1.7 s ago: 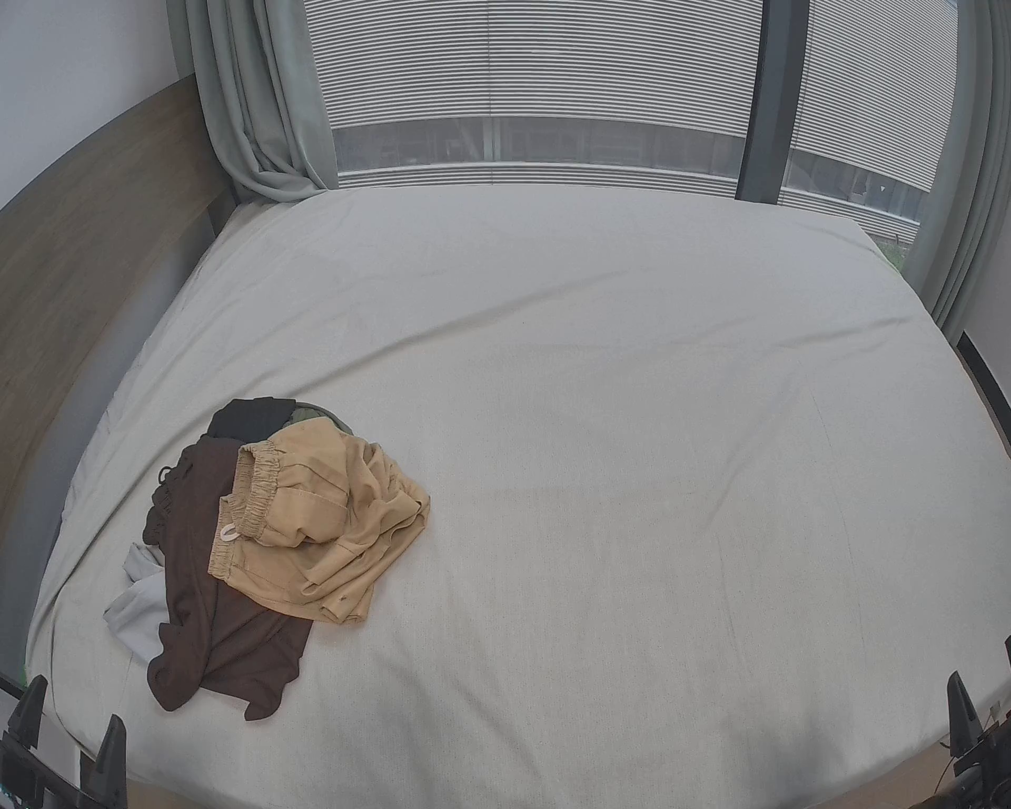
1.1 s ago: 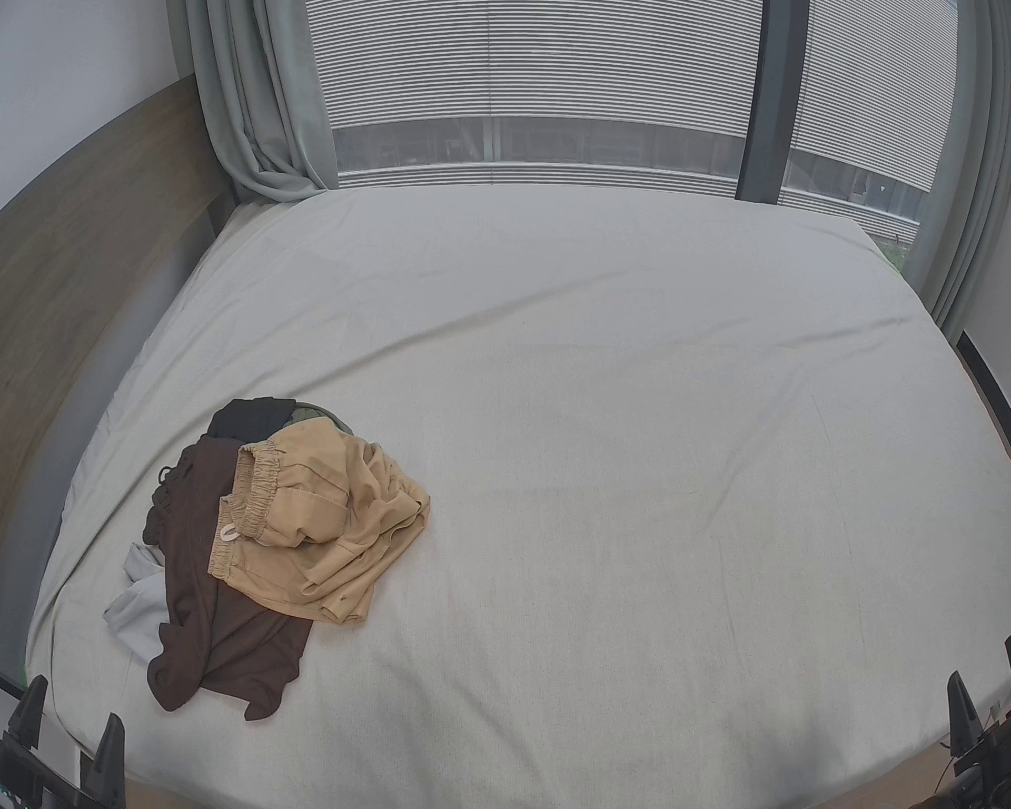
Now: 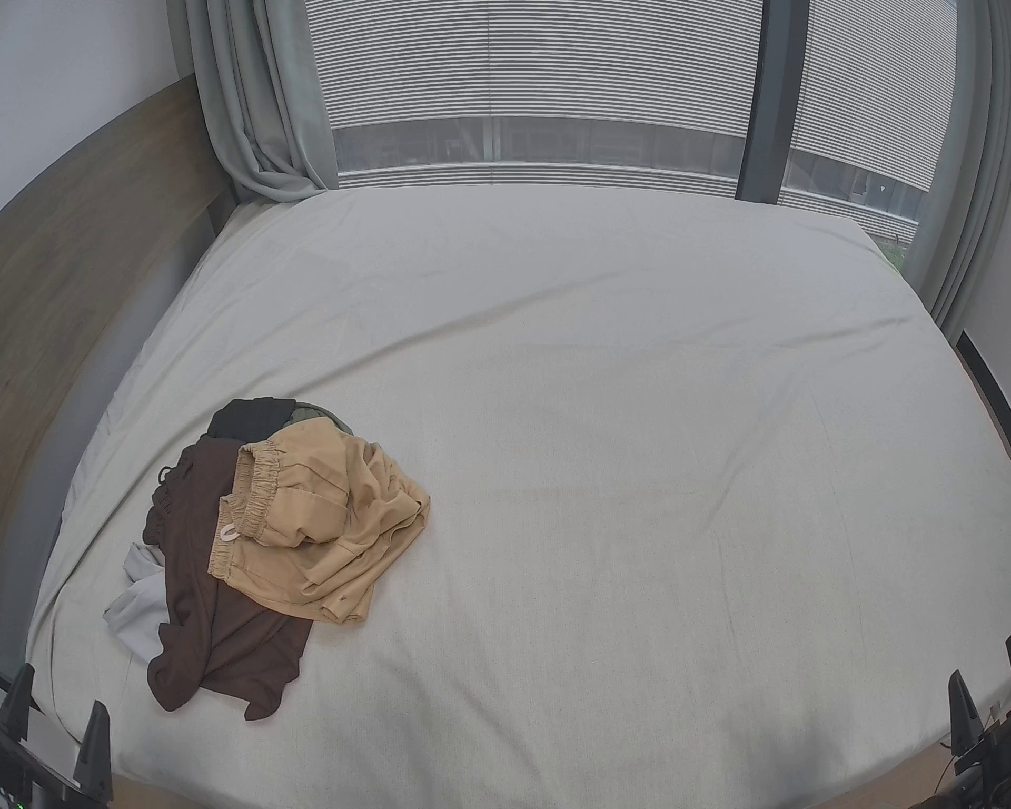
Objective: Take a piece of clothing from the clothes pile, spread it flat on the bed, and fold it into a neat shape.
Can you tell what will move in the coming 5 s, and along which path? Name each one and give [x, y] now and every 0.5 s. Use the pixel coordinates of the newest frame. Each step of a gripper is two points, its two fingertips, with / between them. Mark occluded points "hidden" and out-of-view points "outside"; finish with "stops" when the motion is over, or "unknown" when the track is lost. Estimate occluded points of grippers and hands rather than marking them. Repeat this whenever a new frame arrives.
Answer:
robot's left gripper: [32, 665]/[99, 703] [26, 645]/[86, 688] [50, 610]/[97, 644] [78, 558]/[128, 579] [128, 517]/[182, 524] [171, 475]/[227, 473] [189, 456]/[240, 449] [201, 457]/[251, 448] [217, 478]/[265, 468] [232, 479]/[277, 466] [243, 477]/[287, 463]

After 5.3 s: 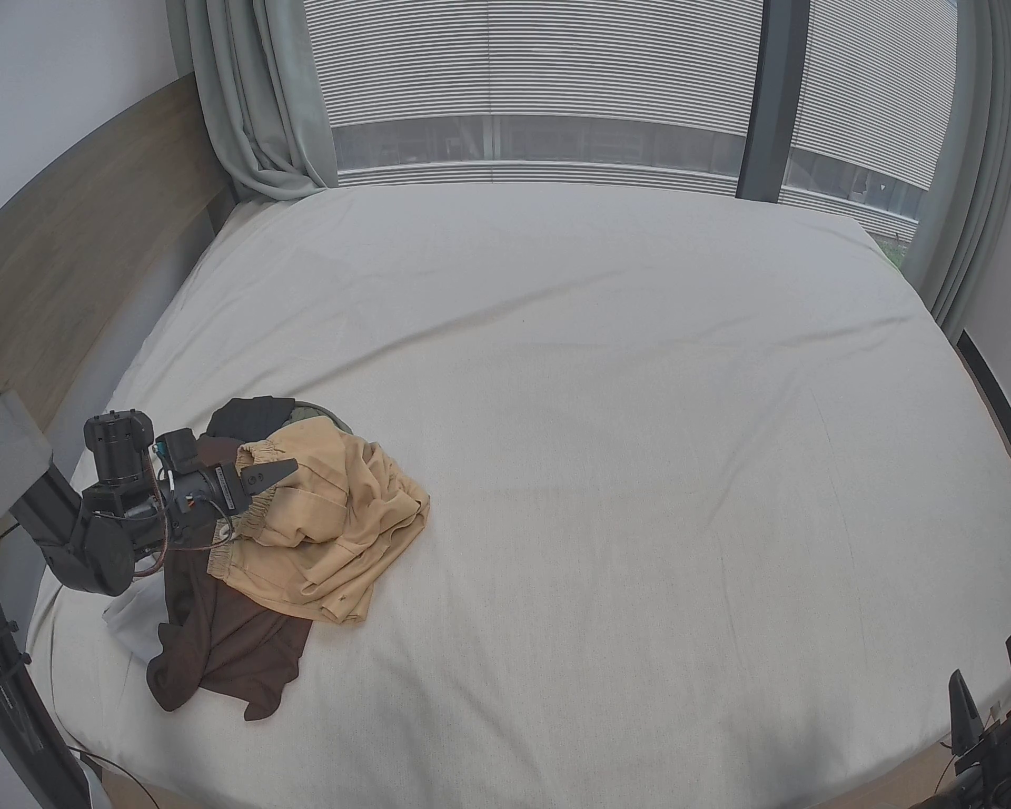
tan drawstring shorts: [318, 523] [318, 523] [318, 524] [319, 525] [321, 525] [319, 521] [318, 518] [316, 509] [324, 504] [349, 503] [405, 506]
robot's left gripper: [249, 476]/[293, 463] [274, 478]/[318, 467] [282, 484]/[327, 474] [302, 490]/[305, 489] [309, 493]/[312, 492] [290, 445]/[292, 442] [277, 434]/[279, 431] [268, 388]/[268, 384] [293, 373]/[293, 368] [328, 355]/[327, 349] [391, 339]/[389, 332]

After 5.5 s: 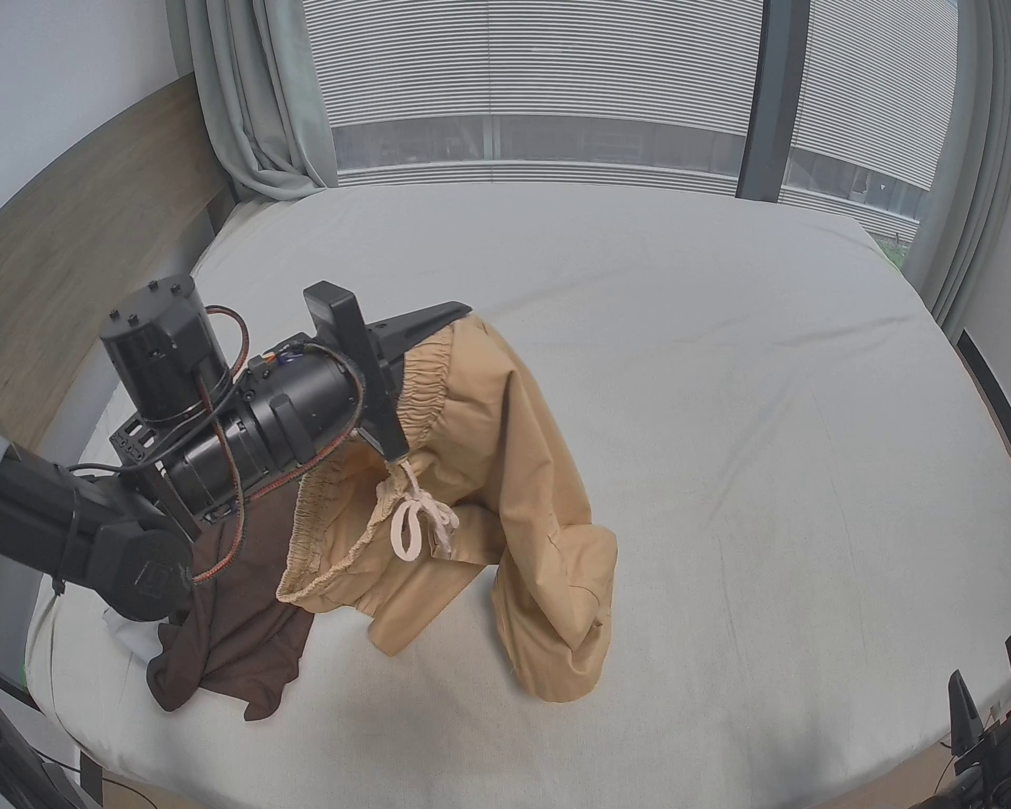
tan drawstring shorts: [461, 509] [520, 526] [577, 534] [631, 539] [650, 531] [648, 529] [584, 551] [558, 571] [547, 588] stops
robot's left gripper: [465, 314]/[463, 307] [570, 323]/[569, 315] [667, 344]/[666, 336] [764, 356]/[764, 348] [814, 294]/[813, 284] [650, 313]/[649, 305] [522, 350]/[521, 343] [424, 415]/[423, 410] [386, 487]/[387, 484] [390, 519]/[392, 516] [388, 504]/[389, 501]

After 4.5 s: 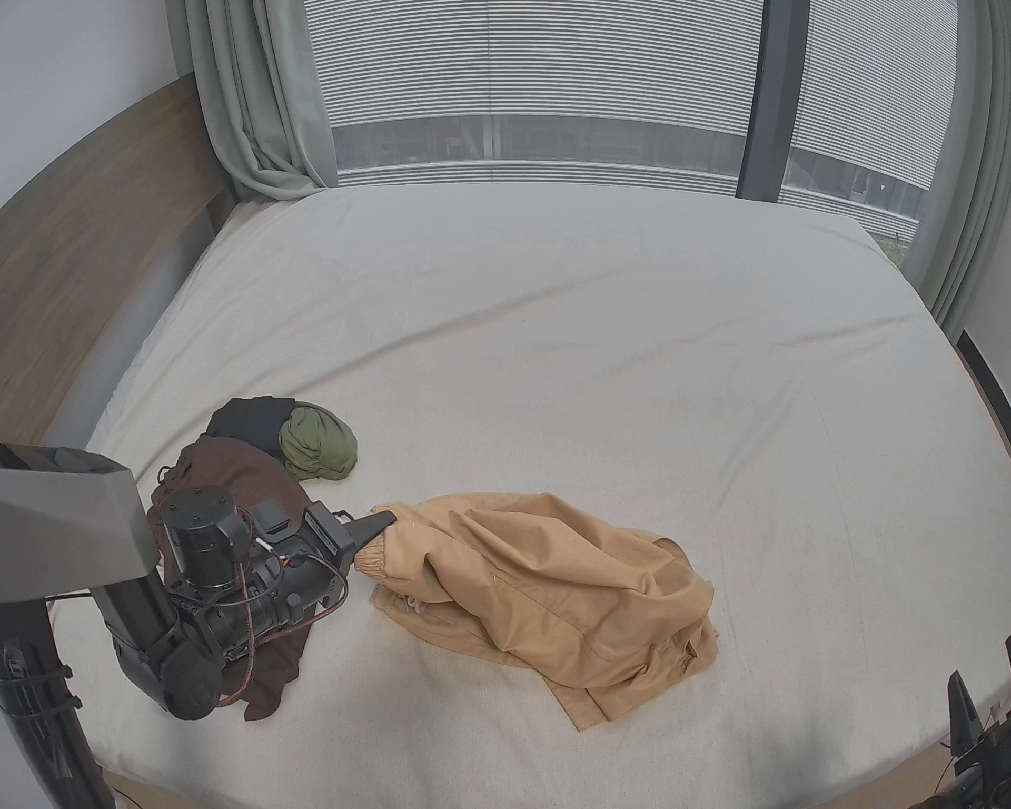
robot's left gripper: [390, 519]/[392, 516] [388, 504]/[389, 501] [387, 500]/[388, 497] [386, 498]/[387, 495] [385, 494]/[387, 491] stops
robot's right gripper: [959, 669]/[1010, 636] [963, 664]/outside outside [915, 531]/[929, 492] [792, 560]/[828, 526] [734, 606]/[779, 577] [694, 628]/[741, 602] [672, 672]/[720, 651] [642, 663]/[690, 649] [629, 665]/[666, 655] [653, 660]/[655, 660]

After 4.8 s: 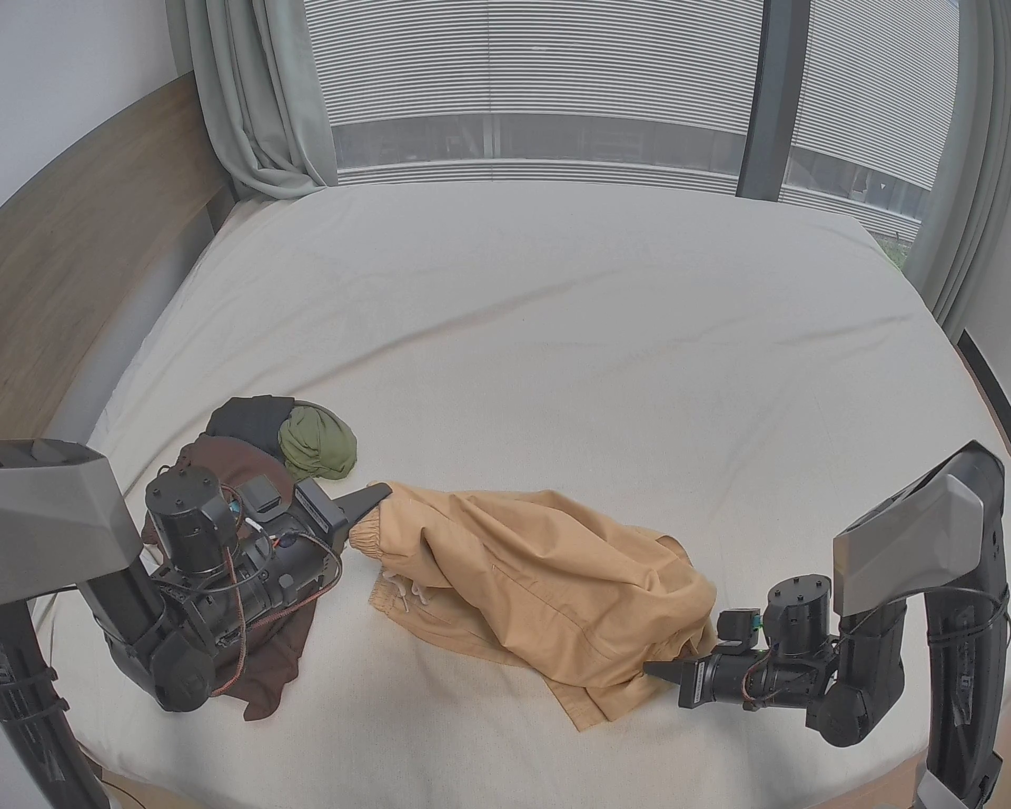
robot's right gripper: [646, 662]/[649, 661] [672, 645]/[674, 644] [722, 594]/[723, 593] [744, 581]/[745, 581] [703, 648]/[704, 647] [675, 672]/[699, 659] [632, 680]/[666, 661] [639, 671]/[643, 669] [672, 638]/[673, 637] [722, 573]/[723, 573] [737, 537]/[738, 537]

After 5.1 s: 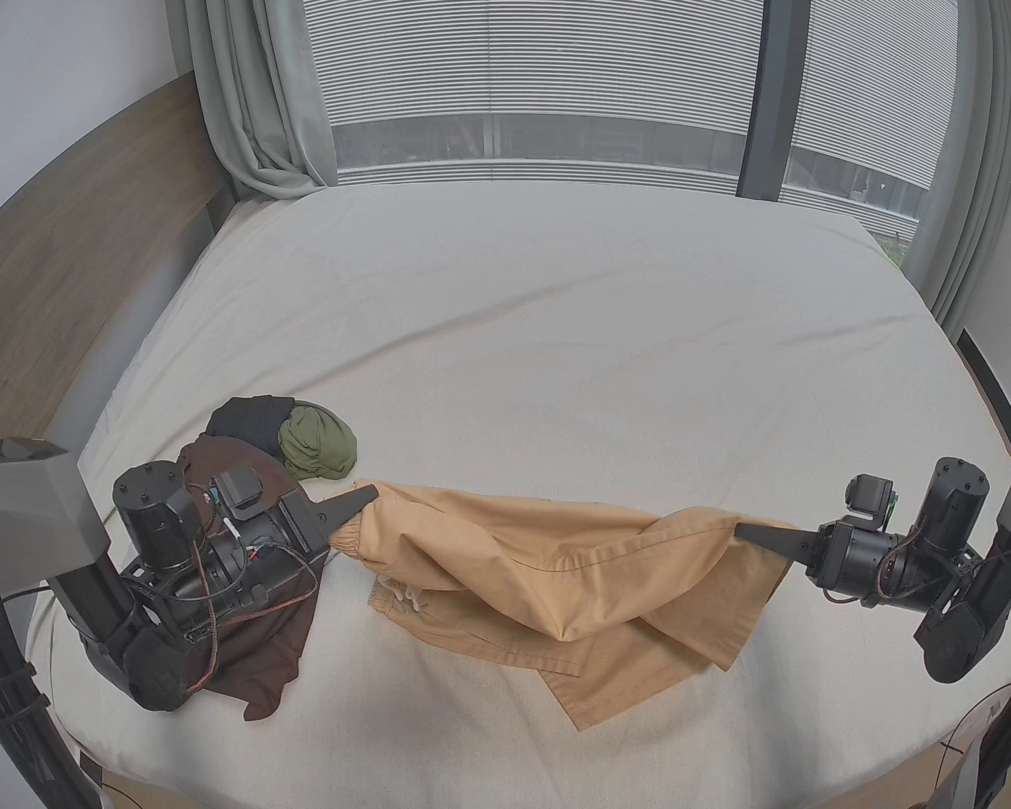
tan drawstring shorts: [559, 585] [553, 569] [554, 569] [558, 564] [560, 556] [562, 548] [560, 536] [553, 527] [546, 523] [539, 518] [536, 519]
robot's left gripper: [370, 492]/[373, 490] [336, 475]/[339, 474] [336, 482]/[338, 483] [337, 487]/[340, 489] [333, 483]/[336, 484] [327, 469]/[330, 470] [322, 447]/[325, 448] [309, 395]/[312, 395] [322, 388]/[325, 388] [333, 376]/[336, 376] [346, 377]/[348, 376]
robot's right gripper: [739, 527]/[740, 527] [746, 507]/[746, 507] [756, 494]/[757, 494] [769, 478]/[769, 478] [784, 460]/[785, 461] [797, 445]/[797, 446] [799, 420]/[799, 421] [783, 399]/[784, 400] [759, 400]/[759, 401] [738, 392]/[738, 393] [722, 384]/[723, 385]

